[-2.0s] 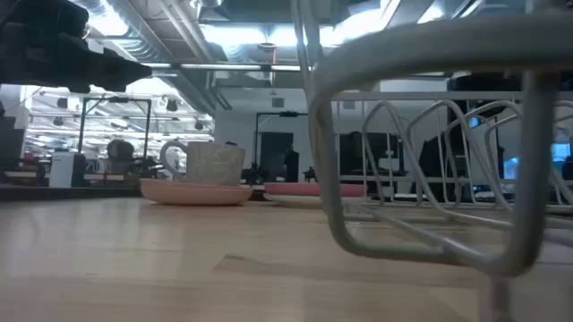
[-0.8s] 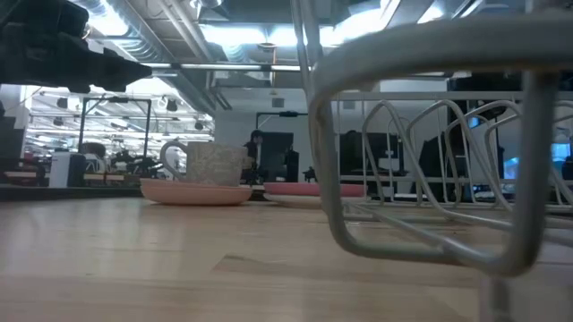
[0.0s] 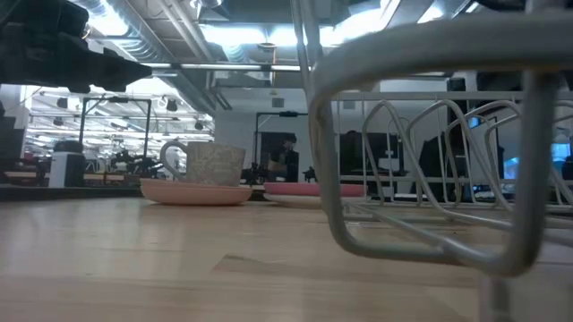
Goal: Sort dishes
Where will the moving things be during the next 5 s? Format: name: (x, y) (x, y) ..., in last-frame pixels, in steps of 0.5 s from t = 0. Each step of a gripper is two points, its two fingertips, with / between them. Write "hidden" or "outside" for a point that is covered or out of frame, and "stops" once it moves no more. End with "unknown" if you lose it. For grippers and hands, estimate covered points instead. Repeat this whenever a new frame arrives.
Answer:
white wire dish rack: (466, 139) (466, 139) (466, 139) (466, 139) (482, 139) (482, 139) (482, 139) (482, 139) (482, 139) (495, 138) (517, 136)
robot's right gripper: outside/(447, 15) (411, 3)/(412, 18) (357, 54)/(366, 62) (334, 126)/(343, 131) (331, 125)/(340, 131) (336, 101)/(346, 107) (331, 117)/(340, 123) (334, 136)/(344, 142) (341, 130)/(351, 136) (332, 123)/(342, 130) (332, 125)/(342, 131)

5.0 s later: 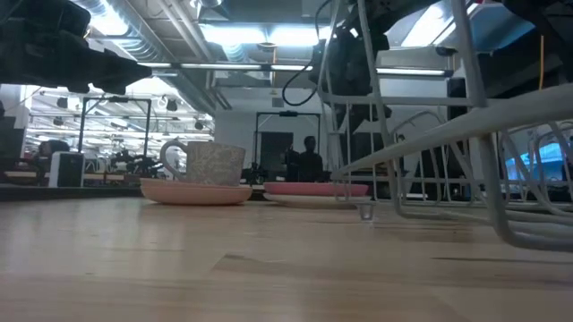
pink plate: (316, 190) (316, 190) (316, 190) (316, 190) (316, 190) (316, 190) (316, 190) (317, 189) (321, 185) (323, 161) (331, 115)
robot's right gripper: (332, 125)/(342, 131) (330, 137)/(341, 141) (303, 143)/(314, 147) (274, 165)/(285, 167) (276, 174)/(287, 175) (276, 173)/(287, 174) (276, 175)/(287, 175) (278, 184)/(287, 184) (283, 183)/(284, 183) (279, 137)/(279, 137) (297, 87)/(298, 87)

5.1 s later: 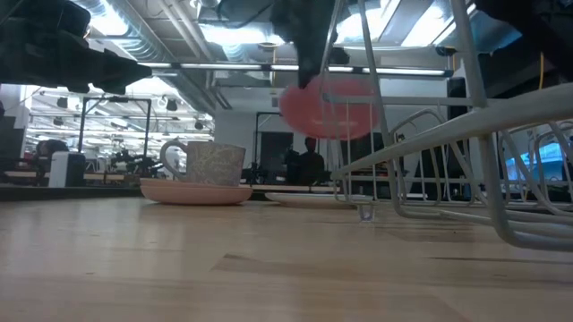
pink plate: (332, 108) (343, 75) (342, 41) (345, 21) (338, 19) (294, 8) (274, 1) (271, 0) (257, 0) (246, 0) (247, 0)
robot's left gripper: (149, 74)/(137, 70) (149, 74)/(137, 70) (149, 74)/(137, 70) (150, 45)/(138, 32) (144, 1)/outside outside outside outside outside outside outside
robot's right gripper: (302, 81)/(302, 81) (322, 13)/(322, 13) outside outside outside outside outside outside outside outside outside

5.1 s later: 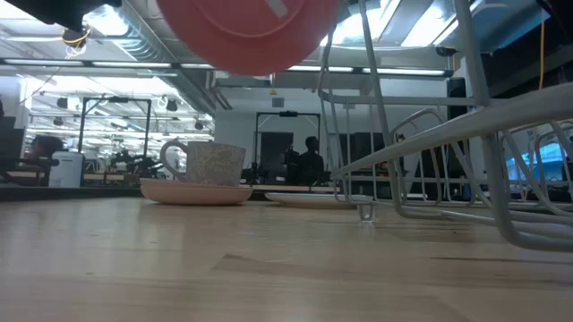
pink plate: (248, 0) (247, 0) hidden hidden (349, 0) (363, 0) (370, 1) (367, 2) (364, 4) (361, 6) (359, 8)
white wire dish rack: (519, 136) (519, 136) (519, 136) (519, 136) (519, 136) (519, 136) (514, 137) (505, 138) (496, 140) (490, 140) (482, 141)
robot's right gripper: outside outside outside outside outside outside outside/(358, 1) outside outside outside outside/(406, 12)

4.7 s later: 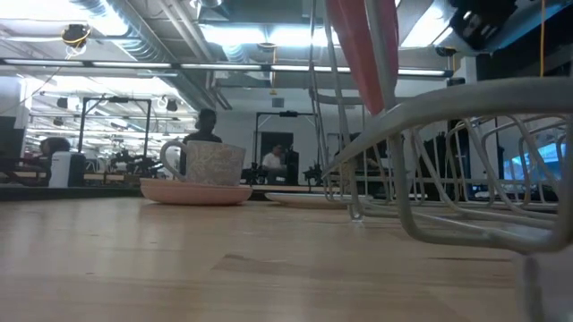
pink plate: (360, 6) (358, 10) (356, 13) (370, 15) (383, 18) (394, 28) (403, 36) (404, 39) (398, 45) (401, 54) (404, 63)
white wire dish rack: (489, 140) (478, 142) (467, 143) (464, 143) (465, 143) (479, 144) (491, 145) (491, 145) (491, 145) (498, 145) (505, 145)
robot's right gripper: outside/(440, 3) (409, 11)/(394, 39) (382, 17)/(369, 45) outside/(379, 31) (404, 41)/(389, 66) (399, 51)/(387, 74) (401, 55)/(388, 77) (444, 53)/(429, 74) outside outside outside/(305, 0)

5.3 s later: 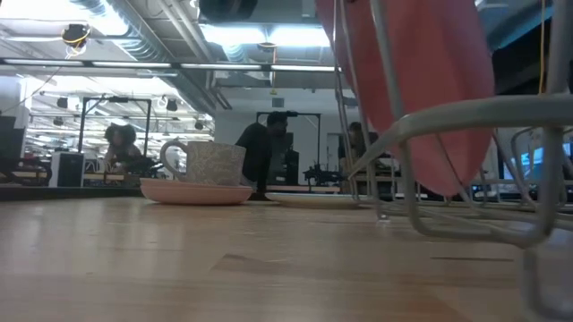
pink plate: (406, 69) (406, 69) (406, 70) (406, 60) (404, 45) (403, 46) (402, 50) (392, 57) (388, 64) (388, 72) (389, 73)
white wire dish rack: (509, 145) (505, 146) (501, 147) (500, 147) (500, 147) (500, 147) (495, 146) (474, 144) (468, 143) (472, 143) (473, 143)
robot's left gripper: (344, 9)/outside outside (342, 29)/(366, 0) (336, 7)/outside (341, 6)/outside (339, 9)/outside (338, 9)/outside (338, 6)/outside (333, 13)/outside (316, 31)/outside (305, 43)/(325, 13)
robot's right gripper: (325, 12)/(315, 19) (326, 21)/(316, 27) (338, 14)/(329, 19) (360, 41)/(350, 44) (397, 66)/(385, 72) (400, 54)/(386, 63) (396, 76)/(384, 80) (388, 107)/(377, 109) stops

